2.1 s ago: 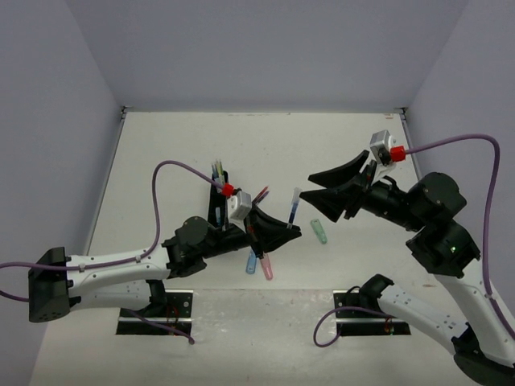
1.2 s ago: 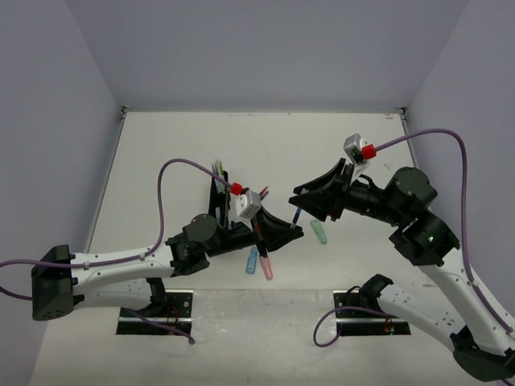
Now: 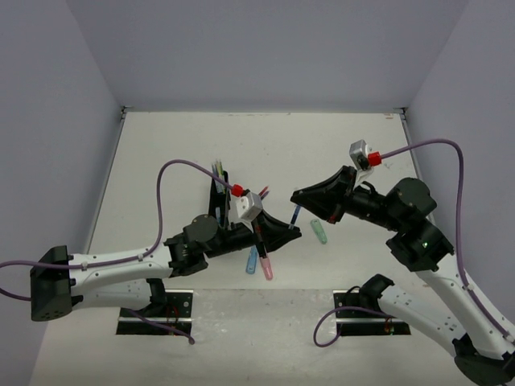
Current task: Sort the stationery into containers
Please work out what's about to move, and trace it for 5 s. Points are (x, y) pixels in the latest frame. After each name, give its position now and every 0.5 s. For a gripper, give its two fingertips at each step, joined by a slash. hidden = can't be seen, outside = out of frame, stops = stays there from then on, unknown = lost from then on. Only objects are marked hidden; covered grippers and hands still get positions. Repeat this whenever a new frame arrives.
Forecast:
blue pen with clear cap: (297, 210) (288, 212) (287, 211) (275, 211) (276, 212) (278, 210) (274, 195) (270, 180) (240, 189) (216, 205) (214, 218)
robot's left gripper: (300, 230)/(300, 231) (288, 229)/(289, 230) (285, 228)/(286, 229) (280, 229)/(281, 230) (282, 230)/(282, 231) (283, 230)/(283, 231) (279, 218)/(286, 237) (252, 203)/(273, 217) (157, 199)/(188, 190) (148, 211)/(180, 204) (152, 211)/(184, 204)
robot's right gripper: (292, 196)/(292, 194) (283, 201)/(284, 199) (286, 198)/(287, 196) (290, 199)/(295, 188) (280, 206)/(284, 197) (279, 202)/(280, 198) (278, 198)/(278, 198) (282, 176)/(283, 176) (231, 182)/(231, 182) (214, 189)/(214, 188) (209, 203)/(214, 198)

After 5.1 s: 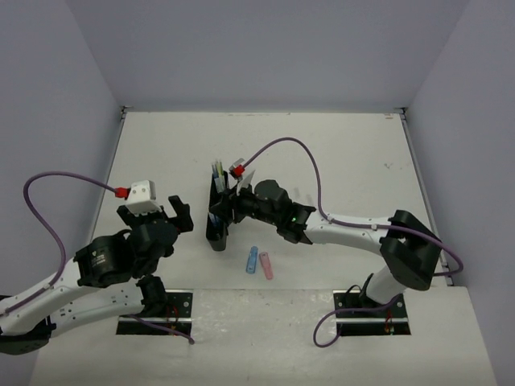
purple pen: hidden hidden (257, 202) (257, 202) (257, 202) (257, 202) (257, 202) (257, 202) (259, 206) (261, 210) (257, 214)
robot's left gripper: (154, 211)/(186, 205) (220, 199)/(242, 204) (251, 208)/(260, 213) (256, 203)/(261, 207) (256, 207)/(260, 209) (258, 204)/(261, 207) (255, 200)/(258, 203) (254, 203)/(258, 206) (259, 206)/(259, 206) (262, 209)/(262, 209) (261, 194)/(261, 194)
robot's right gripper: (210, 209)/(218, 202) (284, 176)/(306, 170) (311, 200)/(333, 198) (304, 207)/(325, 205) (303, 208)/(323, 205) (299, 210)/(319, 207) (299, 211)/(319, 207) (298, 211)/(318, 208) (301, 209)/(320, 206) (306, 196)/(325, 197) (312, 187)/(319, 187)

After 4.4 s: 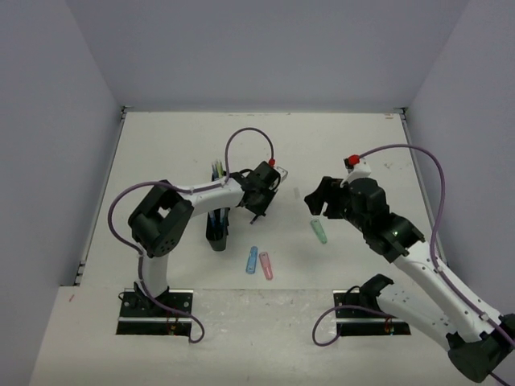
purple pen: (262, 210) (257, 213) (253, 217) (250, 218) (249, 218) (250, 220) (250, 219) (248, 218) (247, 218) (251, 220) (271, 232)
red pen: hidden hidden (251, 192) (253, 194) (257, 198) (261, 203) (265, 208) (270, 214) (275, 220) (280, 227) (287, 233)
clear pen cap: hidden hidden (312, 199) (313, 199) (313, 199) (314, 199) (315, 199) (316, 199) (316, 199) (315, 184) (307, 179)
robot's left gripper: (261, 212)/(261, 212) (263, 189)/(263, 189) (253, 212)/(253, 212) (250, 219)/(250, 219) (248, 219)/(248, 219) (250, 221)/(250, 221) (249, 221)/(249, 221) (248, 220)/(248, 220) (246, 219)/(246, 219) (246, 220)/(246, 220) (274, 240)/(274, 240)
robot's right gripper: (306, 198)/(326, 198) (310, 186)/(319, 186) (310, 195)/(317, 194) (310, 198)/(316, 197) (313, 196)/(313, 196) (312, 194)/(318, 194) (312, 201)/(321, 201) (313, 201)/(321, 201) (316, 201)/(317, 201) (317, 186)/(318, 186) (307, 185)/(307, 184)

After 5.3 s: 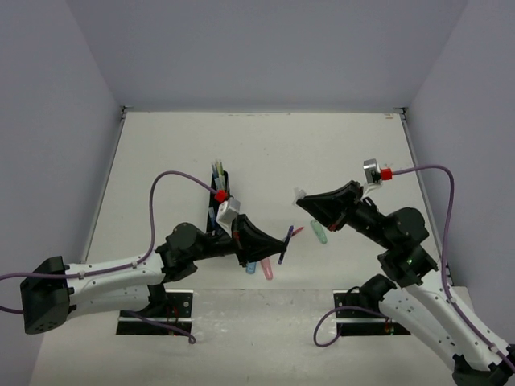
purple pen: (286, 244) (287, 242) (288, 240) (287, 239) (287, 238) (288, 238) (289, 237) (289, 238) (289, 237) (290, 231) (292, 227)
red pen: (291, 236) (295, 243) (297, 247) (299, 251) stops
clear pen cap: (299, 198) (297, 206) (297, 209) (300, 207) (301, 206) (297, 209) (296, 211) (296, 212) (296, 212) (295, 208) (295, 202)
robot's left gripper: (285, 246)/(285, 246) (287, 244)/(287, 244) (288, 241)/(288, 241) (288, 241)/(288, 241) (286, 240)/(286, 240) (288, 240)/(288, 240) (288, 240)/(288, 240) (288, 239)/(288, 239) (289, 237)/(289, 237) (289, 234)/(289, 234) (291, 227)/(291, 227)
robot's right gripper: (299, 198)/(299, 198) (298, 207)/(298, 207) (295, 212)/(295, 211) (304, 204)/(305, 203) (301, 207)/(301, 206) (298, 209)/(298, 209) (296, 210)/(297, 210) (295, 214)/(296, 213) (295, 214)/(295, 213) (293, 214)/(294, 212) (290, 222)/(292, 218)

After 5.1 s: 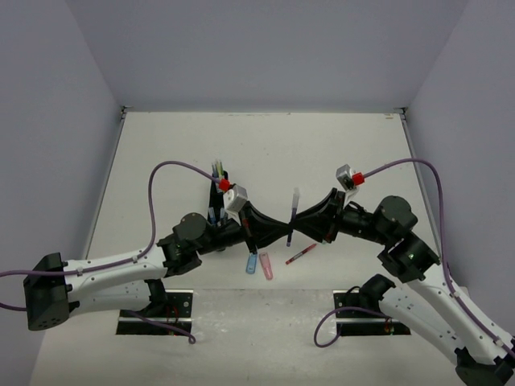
purple pen: (292, 226) (293, 228) (293, 228) (294, 229) (294, 229) (295, 229) (295, 229) (293, 226) (289, 213) (277, 209) (274, 210)
clear pen cap: (295, 201) (295, 203) (296, 204) (297, 204) (298, 205) (300, 206) (300, 206) (298, 204) (298, 191) (283, 185) (281, 185)
robot's left gripper: (292, 228)/(292, 228) (296, 226)/(298, 231) (302, 232)/(302, 233) (300, 235)/(301, 236) (301, 237)/(301, 238) (302, 234)/(302, 235) (302, 233)/(302, 235) (298, 230)/(299, 231) (295, 214)/(296, 215) (278, 210)/(278, 211) (280, 210)/(280, 211)
robot's right gripper: (289, 222)/(291, 218) (290, 220)/(290, 218) (291, 226)/(294, 213) (302, 209)/(312, 188) (295, 202)/(300, 194) (293, 206)/(295, 202) (294, 206)/(295, 203) (290, 208)/(291, 205) (285, 209)/(285, 207) (287, 225)/(291, 215) (298, 196)/(306, 186)

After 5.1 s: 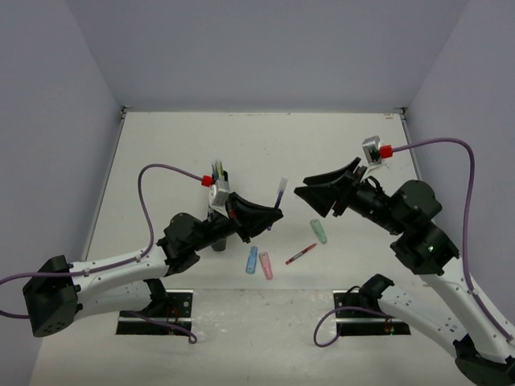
purple pen: (275, 211) (278, 211) (279, 211) (280, 212) (280, 213) (278, 213) (274, 208) (269, 197) (229, 210) (217, 213) (216, 214)
clear pen cap: (282, 186) (285, 187) (286, 188) (286, 189) (285, 189) (285, 190) (279, 186) (282, 177) (236, 191) (217, 197) (216, 199)
robot's left gripper: (281, 211)/(281, 212) (283, 212)/(284, 213) (284, 212)/(285, 214) (285, 213)/(286, 214) (286, 212)/(286, 213) (283, 217)/(283, 218) (280, 212)/(281, 213) (250, 193)/(272, 205) (143, 202)/(174, 191) (135, 205)/(167, 194) (139, 203)/(172, 194)
robot's right gripper: (296, 187)/(304, 179) (289, 181)/(296, 176) (284, 180)/(288, 178) (282, 181)/(284, 180) (283, 183)/(285, 182) (280, 187)/(281, 185) (274, 198)/(275, 196) (275, 186)/(275, 186) (231, 200)/(232, 199) (212, 208)/(212, 207) (215, 208)/(216, 207)

